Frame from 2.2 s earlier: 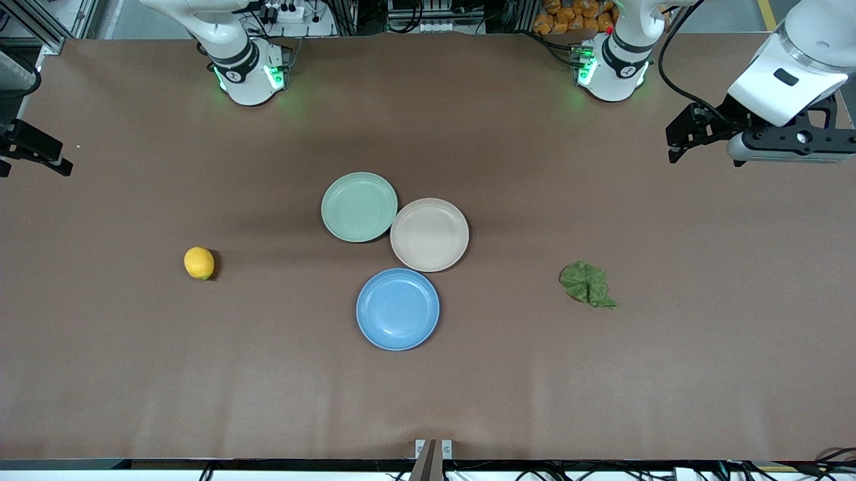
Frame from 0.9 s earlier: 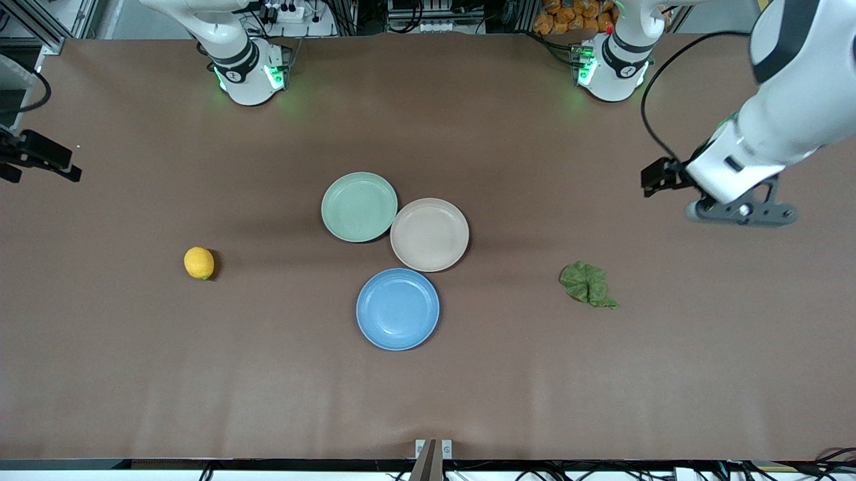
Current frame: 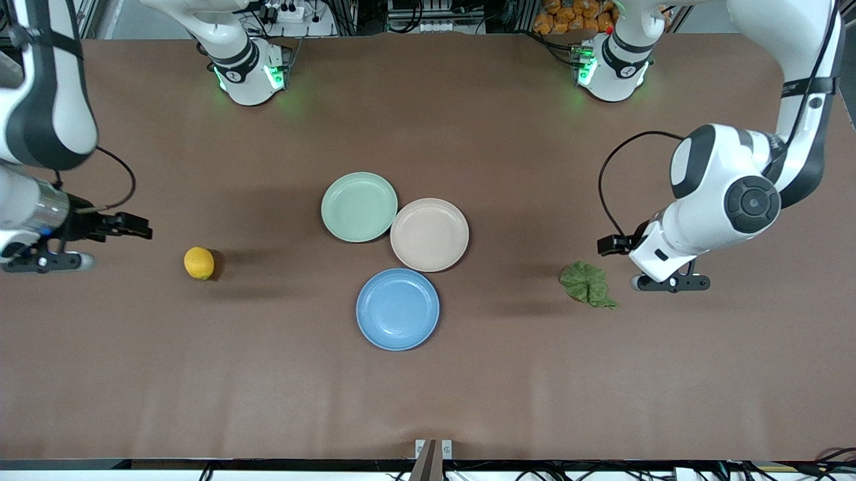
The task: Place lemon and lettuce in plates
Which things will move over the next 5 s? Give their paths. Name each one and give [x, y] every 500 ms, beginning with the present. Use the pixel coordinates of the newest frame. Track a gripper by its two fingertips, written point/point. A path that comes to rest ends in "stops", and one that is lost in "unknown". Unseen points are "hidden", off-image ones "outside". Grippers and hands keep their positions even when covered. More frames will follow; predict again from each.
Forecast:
yellow lemon: [199, 263] [199, 263] [199, 263] [200, 264] [202, 267] [217, 272] [270, 288] [322, 303] [368, 314] [380, 309] [383, 307]
green lettuce leaf: [587, 285] [587, 285] [587, 285] [587, 285] [587, 285] [588, 286] [594, 290] [599, 294] [599, 293] [562, 274] [522, 256]
robot's left gripper: [604, 253]/[645, 253] [592, 271]/[628, 263] [582, 285]/[614, 275] [577, 291]/[607, 280] [571, 298]/[600, 284] [573, 298]/[599, 288] [588, 295]/[593, 293] [608, 301]/[610, 300] [595, 298]/[597, 297] [552, 276]/[554, 276] [518, 260]/[519, 260]
robot's right gripper: [106, 237]/[149, 234] [140, 253]/[178, 250] [162, 261]/[198, 259] [182, 268]/[216, 266] [194, 270]/[218, 268] [204, 276]/[228, 275] [271, 284]/[296, 284] [340, 299]/[364, 300] [363, 319]/[386, 320] [374, 314]/[396, 314] [370, 312]/[402, 313]

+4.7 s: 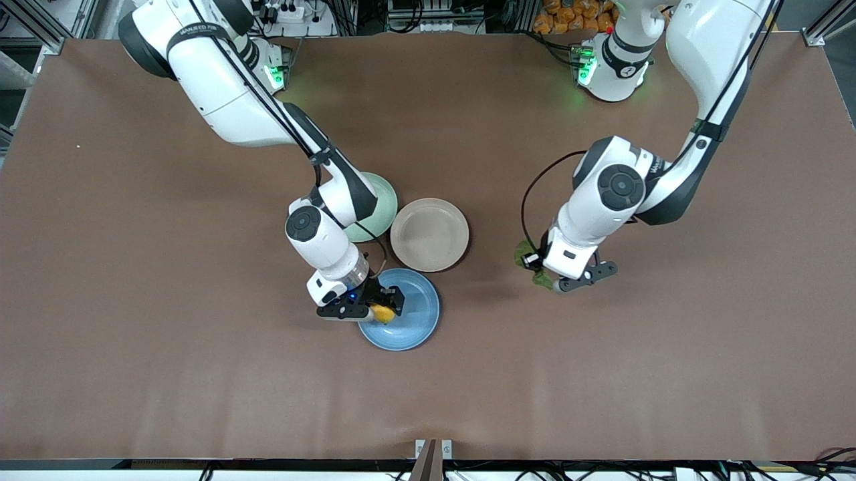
green lettuce leaf: [539, 265] [506, 247] [493, 240] [482, 234] [460, 226] [441, 225] stops
robot's left gripper: [534, 268]/[536, 268] [499, 250]/[500, 249] [486, 242]/[487, 241] [484, 246]/[486, 245] [456, 228]/[457, 227] [430, 224]/[445, 219] [421, 227]/[455, 217] [423, 231]/[457, 220] [441, 246]/[475, 234] [492, 270]/[529, 258] [566, 300]/[603, 288]
robot's right gripper: [374, 312]/[399, 313] [367, 315]/[399, 316] [345, 299]/[381, 303] [289, 292]/[326, 297] [220, 281]/[259, 282] [154, 275]/[196, 274] [122, 257]/[165, 257] [103, 229]/[149, 229] [70, 216]/[121, 216] [43, 199]/[97, 201] [39, 192]/[95, 194]

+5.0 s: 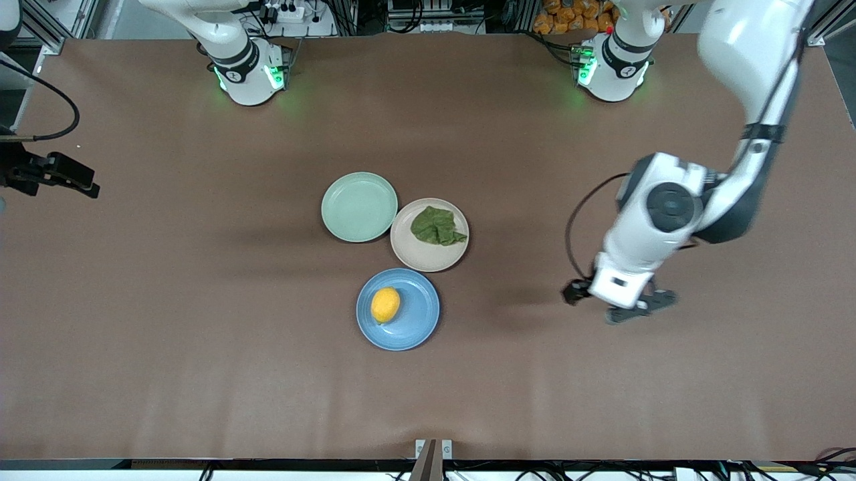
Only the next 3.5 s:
robot's left gripper: [573, 303]/[611, 290] [613, 304]/[652, 291] [622, 269]/[663, 254] [655, 235]/[700, 227] [689, 215]/[739, 208] [705, 179]/[762, 177] [707, 167]/[766, 169] [706, 164]/[765, 166]

